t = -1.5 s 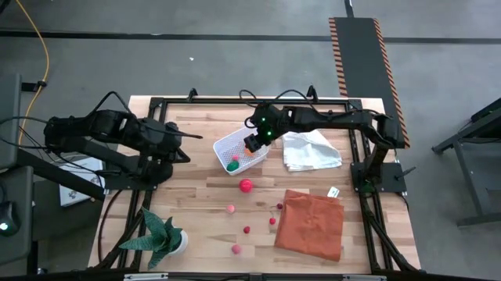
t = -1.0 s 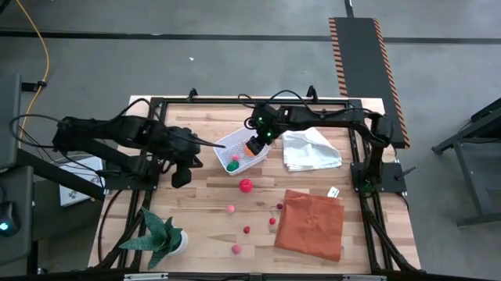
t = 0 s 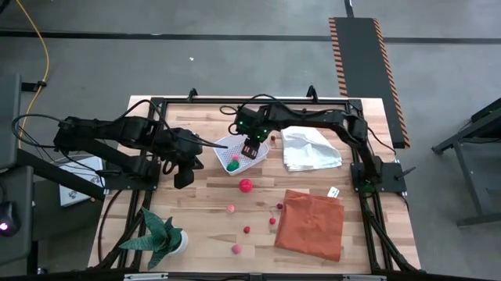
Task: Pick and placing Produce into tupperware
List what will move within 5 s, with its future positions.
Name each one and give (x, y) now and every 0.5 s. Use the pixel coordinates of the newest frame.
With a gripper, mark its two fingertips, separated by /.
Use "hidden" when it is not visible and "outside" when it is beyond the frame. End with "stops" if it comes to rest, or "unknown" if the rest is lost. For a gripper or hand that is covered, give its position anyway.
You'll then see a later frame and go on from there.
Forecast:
robot's right gripper: (249, 145)/(251, 140) (247, 147)/(250, 141) (253, 138)/(256, 131) (265, 128)/(269, 121) (267, 130)/(273, 125) (271, 136)/(276, 132) (269, 134)/(275, 131) (268, 134)/(274, 131) (269, 137)/(275, 134) stops

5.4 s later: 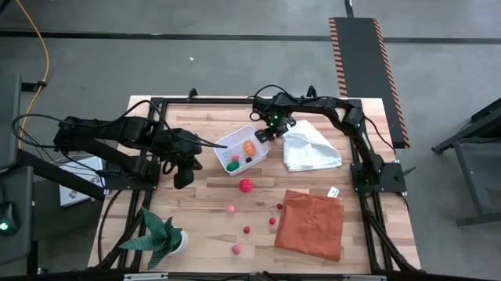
dark red cherry: (273, 138) (273, 138) (274, 138) (274, 138) hidden hidden hidden hidden hidden (249, 156) (244, 159)
robot's right gripper: (270, 141)/(276, 138) (270, 140)/(275, 138) (271, 140)/(274, 138) (273, 140)/(276, 138) (272, 133)/(276, 131) (257, 137)/(260, 135) (245, 145)/(247, 143) stops

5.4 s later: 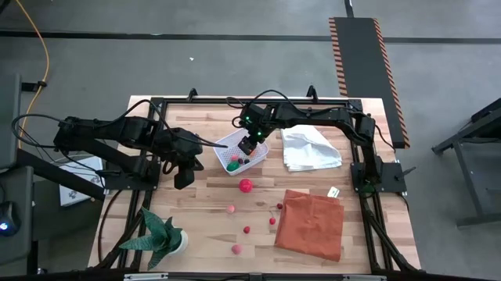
robot's right gripper: (243, 148)/(247, 144) (245, 139)/(249, 134) (265, 147)/(267, 140) (280, 156)/(282, 148) (290, 181)/(293, 174) (285, 196)/(289, 191) (279, 200)/(284, 196) (279, 201)/(284, 196) (283, 206)/(282, 198) (287, 210)/(283, 203) (282, 210)/(277, 203)

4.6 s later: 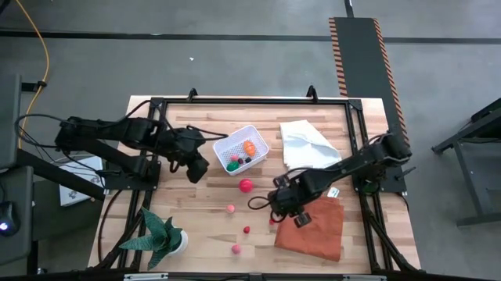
robot's right gripper: (287, 210)/(283, 202) (282, 210)/(277, 203) (282, 211)/(278, 204) (281, 209)/(277, 202) (281, 209)/(278, 203) (280, 208)/(278, 204) (280, 206)/(278, 202) (275, 193)/(273, 189) (264, 179)/(263, 175) (257, 163)/(257, 159) (254, 151)/(254, 147)

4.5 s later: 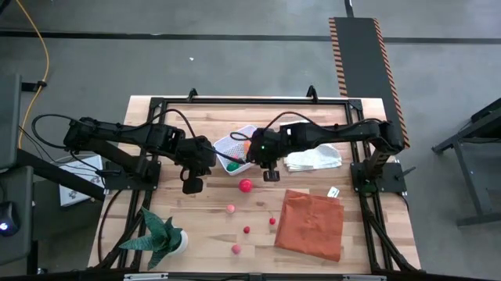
robot's left gripper: (210, 173)/(210, 174) (210, 173)/(210, 174) (210, 173)/(210, 174) (214, 173)/(214, 173) (214, 173)/(214, 173) (215, 173)/(215, 173) (215, 173)/(215, 173) (215, 173)/(215, 173) (215, 173)/(215, 173) (222, 173)/(222, 173) (229, 172)/(229, 172)
robot's right gripper: (257, 163)/(257, 159) (254, 151)/(254, 147) (246, 145)/(247, 141) (242, 141)/(242, 136) (240, 148)/(241, 144) (240, 151)/(241, 147) (240, 152)/(241, 148) (240, 152)/(241, 148) (240, 153)/(241, 147) (246, 145)/(247, 139) (262, 141)/(263, 135)

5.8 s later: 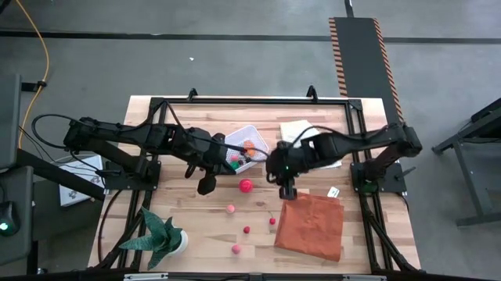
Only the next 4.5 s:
robot's left gripper: (235, 173)/(235, 173) (234, 173)/(234, 174) (232, 174)/(232, 174) (231, 174)/(231, 174) (229, 175)/(229, 175) (224, 175)/(224, 175) stops
robot's right gripper: (272, 180)/(272, 173) (275, 204)/(274, 197) (273, 213)/(271, 206) (271, 214)/(274, 207) (274, 218)/(280, 215) (271, 221)/(277, 219) stops

